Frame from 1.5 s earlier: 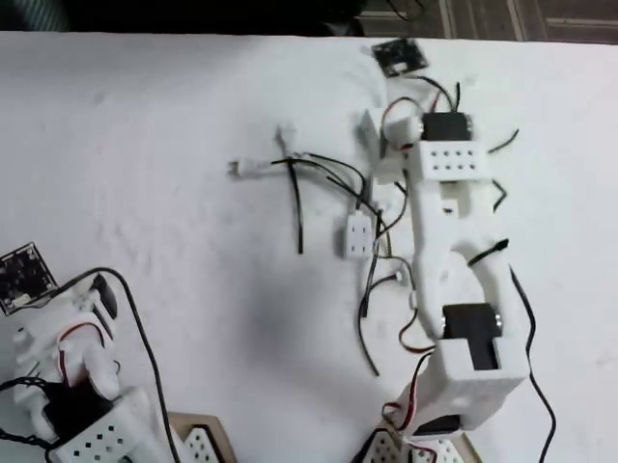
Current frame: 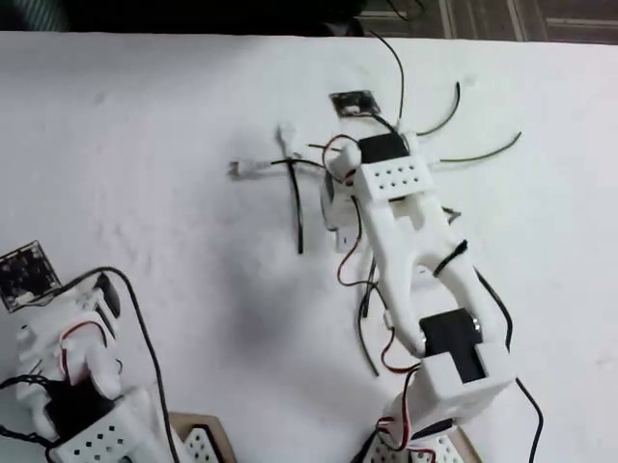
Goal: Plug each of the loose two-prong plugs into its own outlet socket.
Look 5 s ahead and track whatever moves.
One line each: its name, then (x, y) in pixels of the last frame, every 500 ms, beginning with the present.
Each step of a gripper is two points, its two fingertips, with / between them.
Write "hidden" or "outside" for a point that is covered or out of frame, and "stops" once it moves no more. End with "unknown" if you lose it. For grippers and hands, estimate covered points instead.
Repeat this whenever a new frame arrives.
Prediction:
white outlet socket with black cord: (348, 234) (322, 259) (295, 285) (296, 283) (296, 283) (296, 283) (296, 283) (296, 283) (296, 283) hidden hidden
left gripper: (102, 277)/(90, 287) (108, 277)/(94, 286) (113, 277)/(99, 285) (148, 273)/(127, 280) (222, 299)/(188, 292) (245, 296)/(203, 289) (270, 288)/(226, 274) (303, 291)/(268, 268) (308, 285)/(278, 268) (311, 290)/(283, 275) (308, 294)/(281, 273)
right gripper: (340, 228)/(362, 225) (308, 253)/(328, 248) (276, 278)/(295, 272) (307, 242)/(326, 238) (394, 267)/(413, 267) (415, 258)/(434, 261) (426, 253)/(445, 257) stops

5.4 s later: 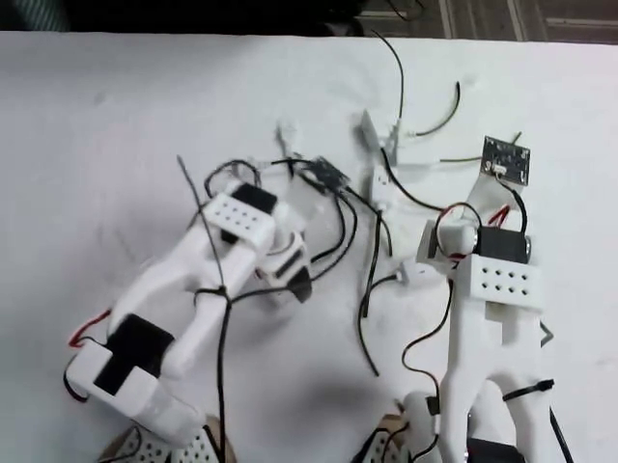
white two-prong plug with black cord: (251, 168) (251, 168) (251, 168) (251, 168) (251, 168) (255, 163) (275, 162) (286, 195) (292, 199) stops
white two-prong plug with curved black cord: (309, 167) (309, 167) (309, 167) (309, 167) (309, 167) (310, 157) (330, 147) (389, 182) (464, 207) (485, 240) hidden
left gripper: (305, 296)/(277, 271) (284, 271)/(249, 245) (186, 287)/(138, 282) (186, 293)/(140, 288) (185, 298)/(142, 295) stops
right gripper: (424, 256)/(443, 259) (413, 258)/(433, 261) (415, 260)/(436, 252) (371, 226)/(388, 216) (326, 192)/(341, 179) (309, 168)/(322, 156) (330, 156)/(340, 146) (390, 189)/(401, 179) (467, 219)/(477, 208) (488, 251)/(500, 243) (488, 264)/(502, 256)

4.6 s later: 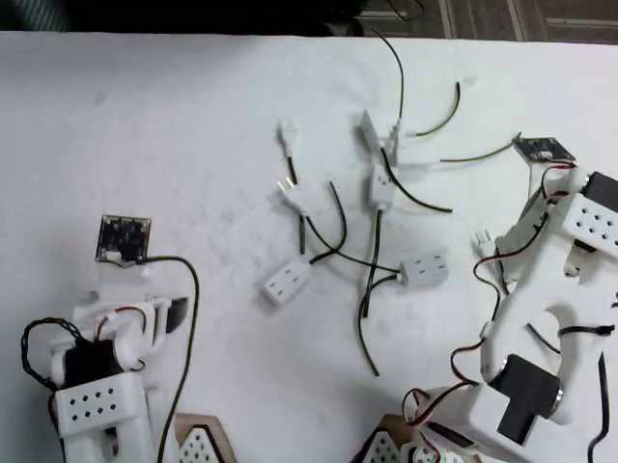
white two-prong plug with curved black cord: (487, 247) hidden hidden hidden hidden hidden (473, 266) (469, 253) (472, 269) (474, 283) (474, 283)
right gripper: (490, 258)/(502, 251) (487, 266)/(502, 257) (485, 274)/(501, 264) (483, 276)/(500, 267) (484, 272)/(501, 267) (477, 275)/(495, 275) (468, 263)/(483, 272) (464, 242)/(478, 259) (460, 253)/(477, 267) (462, 265)/(480, 272) (491, 281)/(496, 262)

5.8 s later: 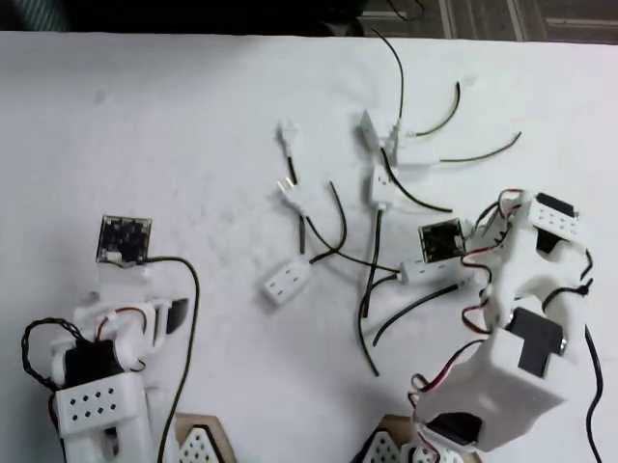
white two-prong plug with curved black cord: (474, 283) (475, 286) (497, 314) (465, 294) (428, 285) (397, 276) (390, 265) (386, 258) (394, 262) (376, 247) (332, 245)
right gripper: (483, 296)/(476, 273) (477, 293)/(472, 277) (492, 321)/(495, 305) (462, 301)/(469, 287) (425, 293)/(435, 281) (393, 284)/(407, 274) (386, 274)/(399, 264) (381, 267)/(394, 257) (388, 269)/(402, 259) (370, 257)/(384, 244) (325, 255)/(340, 242)

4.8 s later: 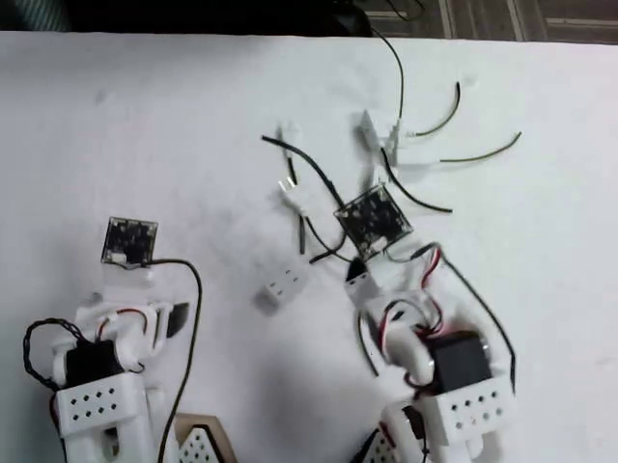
white outlet socket with black cord: (287, 283) (287, 283) hidden hidden hidden hidden hidden hidden (302, 272) stops
white two-prong plug with curved black cord: (355, 230) (296, 268) (276, 284) (272, 287) (274, 284) (274, 275) (275, 268) (282, 276) (290, 284) (289, 285) (280, 279)
left gripper: (186, 305)/(145, 299) (174, 300)/(132, 298) stops
right gripper: (350, 243)/(364, 229) (289, 274)/(303, 262) (266, 284)/(281, 271) (262, 288)/(277, 276) (264, 286)/(280, 275) (266, 281)/(281, 269) (270, 281)/(284, 266) (278, 289)/(291, 274) (285, 297)/(298, 282) (281, 297)/(294, 280) (271, 292)/(284, 275)

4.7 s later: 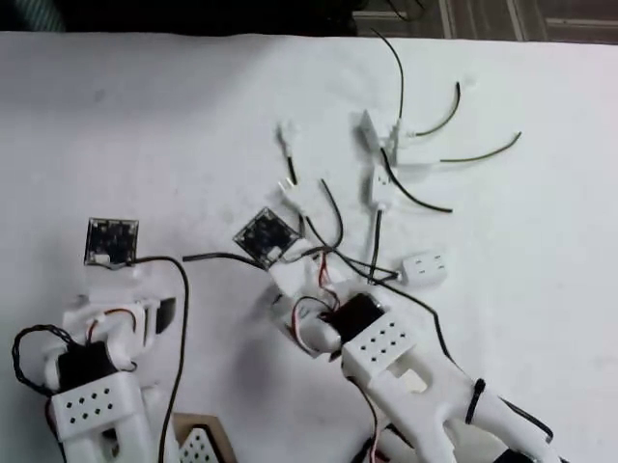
white outlet socket with black cord: (302, 272) (302, 272) (289, 251) (263, 221) (237, 191) (242, 163) (233, 173) (228, 178) (225, 180) stops
white two-prong plug with black cord: (294, 199) (294, 199) (287, 193) (275, 172) (263, 150) (259, 142) (259, 142) (259, 142) hidden hidden hidden
white two-prong plug with curved black cord: (285, 282) (276, 278) (269, 255) (243, 227) (217, 200) (205, 190) stops
right gripper: (275, 295)/(289, 278) (267, 290)/(281, 274) (257, 264)/(273, 250) (235, 237)/(251, 222) (213, 210)/(229, 195) (237, 168)/(255, 155) (245, 176)/(265, 167) (220, 210)/(239, 200) (245, 206)/(265, 196) (260, 203)/(279, 193) (267, 203)/(285, 194)

